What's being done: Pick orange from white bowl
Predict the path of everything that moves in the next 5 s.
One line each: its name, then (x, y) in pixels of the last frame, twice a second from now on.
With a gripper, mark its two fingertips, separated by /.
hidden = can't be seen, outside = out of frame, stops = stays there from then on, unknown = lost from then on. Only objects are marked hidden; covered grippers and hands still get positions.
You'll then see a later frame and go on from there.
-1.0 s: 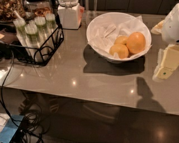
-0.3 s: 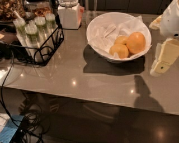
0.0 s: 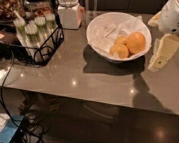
yellow-fingered robot gripper: (152, 69)/(148, 24) (150, 55)/(148, 18) (148, 47)/(148, 14) (143, 45)/(145, 14) (132, 49)/(135, 23) (133, 49)/(137, 24) (134, 48)/(138, 25) (133, 48)/(137, 27) (132, 46)/(135, 31) (132, 47)/(133, 34) (131, 49)/(133, 35)

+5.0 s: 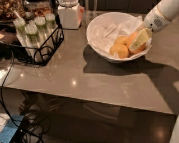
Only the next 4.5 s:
large orange: (136, 43) (136, 43) (136, 43) (136, 43) (136, 43) (138, 40) (146, 32) (159, 29) (170, 31) (166, 31)
yellow-fingered robot gripper: (131, 49)/(133, 35) (130, 49)/(132, 35) (128, 49)/(131, 35) (128, 49)/(130, 35) (128, 48)/(130, 35) (130, 45)/(132, 33) (137, 37)/(139, 24) (152, 34)/(153, 19) (164, 35)/(165, 20) (159, 36)/(159, 20)

